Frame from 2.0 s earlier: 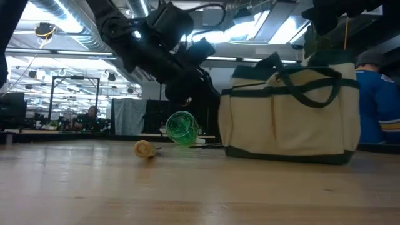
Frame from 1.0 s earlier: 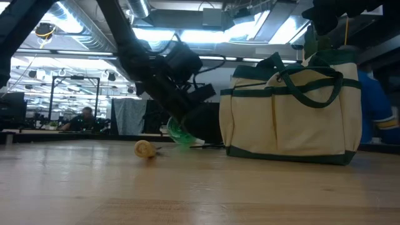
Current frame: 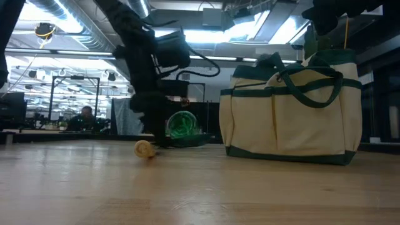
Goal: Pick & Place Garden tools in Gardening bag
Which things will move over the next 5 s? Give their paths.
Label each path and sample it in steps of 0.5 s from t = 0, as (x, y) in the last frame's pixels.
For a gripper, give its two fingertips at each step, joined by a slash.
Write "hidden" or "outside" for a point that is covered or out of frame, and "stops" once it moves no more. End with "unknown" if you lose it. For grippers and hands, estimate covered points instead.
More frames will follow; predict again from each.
green-handled pruning shears: (177, 141) (132, 142) (129, 144) (129, 144) (129, 144) (130, 144) (137, 140) (132, 144) (135, 139) (150, 110) (164, 81)
robot's left gripper: (160, 145)/(159, 146) (113, 146)/(109, 148) (115, 141)/(108, 146) (152, 126)/(150, 129) (146, 141)/(146, 141) (153, 143)/(154, 143) (153, 143)/(153, 143) (153, 142)/(154, 143) (152, 154)/(153, 156) (157, 155)/(157, 155) (177, 107)/(177, 107)

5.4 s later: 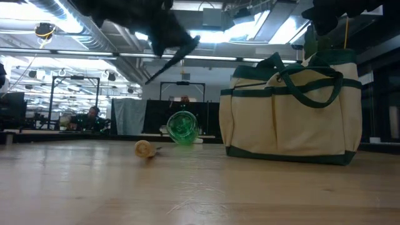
green-handled pruning shears: (176, 58) (213, 35) (250, 12) (268, 2) (283, 21) (291, 51) (287, 70) hidden hidden hidden hidden
beige and green gardening bag: (291, 110) (291, 110) (291, 110) (291, 110) (291, 110) (289, 110) (281, 110) stops
robot's left gripper: (197, 42)/(198, 42) outside outside outside outside (303, 32)/(302, 32) (300, 58)/(300, 58) (295, 70)/(295, 70) (289, 75)/(290, 74) (268, 43)/(268, 39) (205, 60)/(201, 52)

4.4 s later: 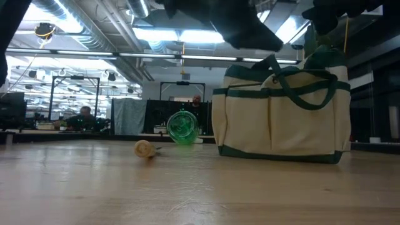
wooden-handled trowel: (146, 149) (146, 149) (146, 149) (146, 149) (146, 149) (146, 149) (147, 149) (150, 149) (165, 130) (189, 81) (208, 46)
robot's left gripper: (278, 47)/(279, 44) (217, 55)/(213, 47) (169, 98)/(163, 93) (154, 110)/(138, 107) (154, 108)/(132, 110) (156, 114)/(135, 116) (149, 171)/(128, 174) (149, 171)/(140, 172) (183, 126)/(177, 128) (201, 78)/(196, 77) (223, 35)/(219, 34)

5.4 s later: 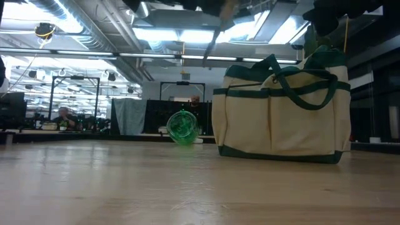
wooden-handled trowel: (224, 19) (254, 5) (262, 5) (268, 5) (274, 5) (272, 3) (270, 2) (268, 4) (267, 12) (263, 21) (259, 29)
robot's left gripper: outside outside outside outside outside outside outside outside outside outside (273, 1)/outside

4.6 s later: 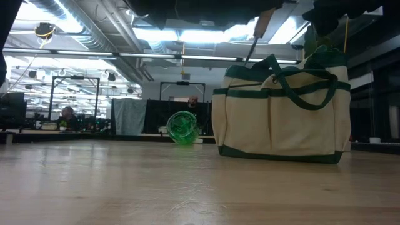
wooden-handled trowel: (262, 23) (258, 31) (264, 39) hidden hidden hidden hidden hidden hidden hidden hidden
green spray bottle: (184, 128) (184, 128) (184, 128) (184, 128) (184, 128) (182, 128) (176, 129) (164, 129) (146, 129) (145, 129) (139, 129)
robot's left gripper: (279, 1)/(276, 0) (273, 5)/(269, 4) (273, 18)/(270, 17) (275, 68)/(274, 67) (272, 55)/(271, 51) (219, 53)/(217, 51) (196, 97)/(200, 96) (192, 127)/(195, 126) (170, 106)/(170, 105) (162, 109)/(160, 110) (157, 127)/(154, 131)

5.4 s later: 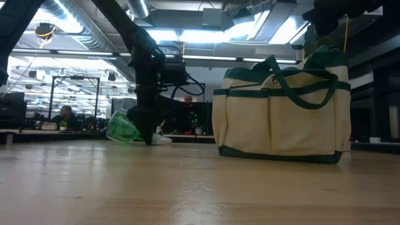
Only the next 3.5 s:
green spray bottle: (134, 129) (139, 115) (143, 101) (161, 60) (162, 20) (159, 10) (159, 11) (159, 7)
robot's left gripper: (151, 144)/(147, 149) (147, 146)/(146, 148) (164, 108)/(164, 108) (197, 45)/(198, 42) (193, 6)/(192, 2) outside outside outside

